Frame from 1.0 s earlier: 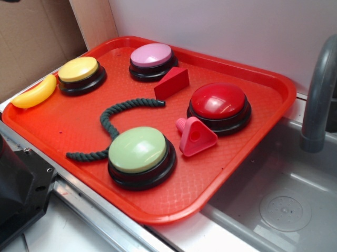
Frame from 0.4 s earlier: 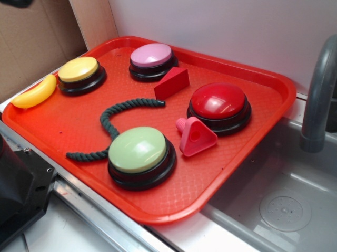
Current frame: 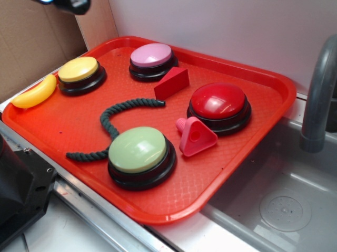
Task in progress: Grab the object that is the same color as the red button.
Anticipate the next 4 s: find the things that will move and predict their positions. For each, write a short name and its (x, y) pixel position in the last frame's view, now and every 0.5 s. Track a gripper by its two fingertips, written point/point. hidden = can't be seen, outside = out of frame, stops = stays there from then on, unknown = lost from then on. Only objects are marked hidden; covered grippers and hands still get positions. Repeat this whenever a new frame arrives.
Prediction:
red triangular block: (172, 83) (172, 83) (172, 83) (172, 83) (172, 83) (169, 81) (159, 69) (118, 39) (88, 33)
robot's right gripper: (53, 4)/(81, 11) (104, 23)/(137, 26) (136, 45)/(171, 47) (150, 69)/(185, 73) (153, 82)/(187, 88) (158, 85)/(185, 88) (154, 67)/(172, 71) (118, 35)/(135, 39) (83, 34)/(100, 36)

